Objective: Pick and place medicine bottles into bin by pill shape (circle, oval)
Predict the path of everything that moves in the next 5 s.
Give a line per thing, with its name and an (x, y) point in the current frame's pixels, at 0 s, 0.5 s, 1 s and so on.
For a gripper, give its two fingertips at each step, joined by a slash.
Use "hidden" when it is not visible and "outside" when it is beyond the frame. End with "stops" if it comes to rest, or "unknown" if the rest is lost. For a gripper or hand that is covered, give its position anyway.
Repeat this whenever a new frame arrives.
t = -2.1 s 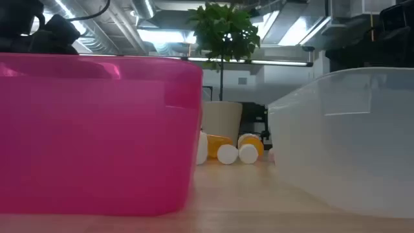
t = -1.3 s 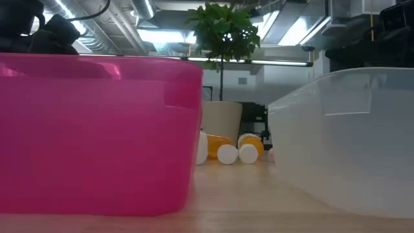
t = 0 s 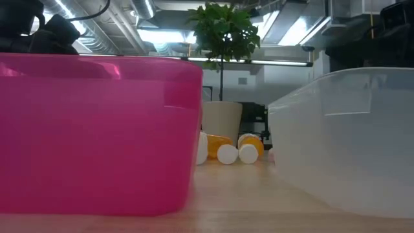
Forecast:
left gripper: (97, 72)/(94, 76) (97, 72)/(94, 76) (97, 72)/(94, 76) (97, 72)/(94, 76) (97, 72)/(94, 76) (100, 71)/(97, 75) (115, 68)/(111, 72) (142, 62)/(137, 67) (159, 92)/(154, 96) (159, 109)/(154, 113) (158, 107)/(152, 111)
right gripper: (325, 50)/(326, 54) (327, 34)/(328, 38) (329, 29)/(329, 33) (327, 26)/(322, 46) (324, 31)/(321, 48) (325, 29)/(321, 48) (315, 37)/(313, 51) (290, 56)/(293, 58) (267, 87)/(274, 91) (270, 102)/(273, 106) (268, 102)/(272, 106)

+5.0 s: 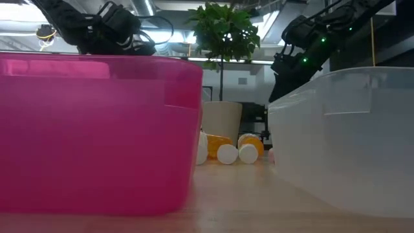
left gripper: (158, 107)/(152, 111) (169, 93)/(158, 98) (168, 88)/(157, 95) (167, 87)/(156, 93) (168, 84)/(157, 91) (169, 83)/(158, 89) (169, 83)/(158, 89) (169, 83)/(158, 89) (169, 83)/(158, 89) (161, 96)/(146, 102) (152, 116)/(129, 119)
right gripper: (268, 102)/(272, 106) (271, 91)/(279, 98) (270, 89)/(278, 97) (268, 87)/(276, 95) (268, 86)/(276, 95) (268, 86)/(276, 95) (268, 86)/(274, 95) (274, 97)/(280, 103) (270, 94)/(275, 100) (272, 95)/(278, 102) (275, 99)/(281, 105)

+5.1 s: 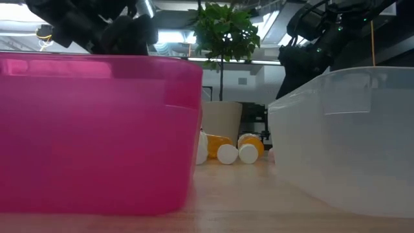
left gripper: (150, 120)/(125, 123) (148, 141)/(117, 143) (149, 155)/(117, 157) (149, 162)/(123, 164) (145, 162)/(128, 164) (145, 142)/(130, 145) (123, 50)/(119, 65) (41, 21)/(72, 39) (100, 45)/(107, 54) (168, 71)/(151, 80) (178, 78)/(162, 87)
right gripper: (276, 100)/(282, 106) (276, 100)/(282, 106) (276, 100)/(282, 106) (276, 100)/(282, 106) (276, 100)/(282, 106) (276, 100)/(282, 106) (277, 100)/(283, 107) (278, 101)/(284, 107) (278, 101)/(284, 107) (284, 105)/(293, 111) (305, 121)/(316, 127)

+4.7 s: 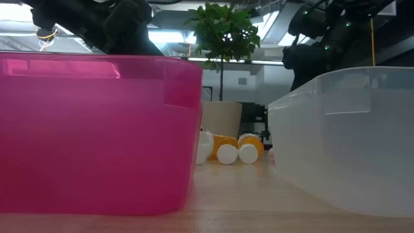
green pill bottle: hidden hidden hidden hidden hidden hidden (347, 64) (378, 72) hidden hidden hidden
right gripper: (289, 107)/(299, 114) (315, 130)/(328, 136) (322, 148)/(336, 154) (322, 158)/(334, 163) (319, 146)/(327, 151) (313, 101)/(317, 107) (336, 65)/(339, 74) (375, 90)/(389, 98) (383, 113)/(404, 120) (350, 88)/(371, 95) (281, 43)/(287, 47)

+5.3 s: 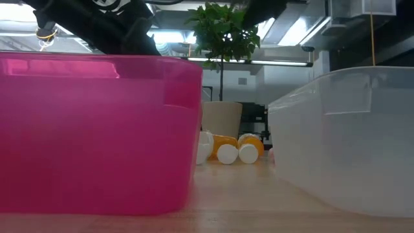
right gripper: (243, 26)/(247, 28) (256, 58)/(259, 61) (258, 74)/(261, 76) (274, 103)/(280, 105) (284, 118)/(292, 120) (275, 120)/(288, 123) (275, 135)/(292, 138) (280, 152)/(297, 155) (287, 162)/(300, 165) (290, 155)/(298, 158) (286, 118)/(293, 121)

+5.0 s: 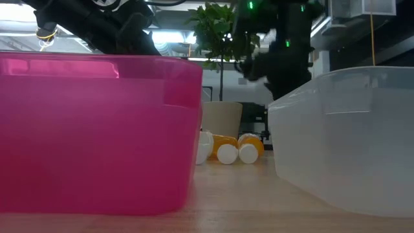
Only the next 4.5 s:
pink pill bottle: hidden (334, 49) (391, 15) (383, 11) hidden hidden hidden hidden hidden hidden
left gripper: (176, 78)/(161, 87) (176, 78)/(161, 87) (176, 78)/(161, 87) (176, 78)/(161, 87) (176, 78)/(161, 87) (177, 79)/(162, 87) (175, 81)/(160, 89) (169, 87)/(156, 94) stops
right gripper: (285, 122)/(292, 126) (303, 60)/(308, 63) (351, 34)/(369, 21) (340, 29)/(359, 13) (333, 35)/(361, 9) (309, 37)/(331, 20) (256, 58)/(263, 58) (230, 95)/(243, 101) (242, 132)/(256, 135) (243, 143)/(259, 145)

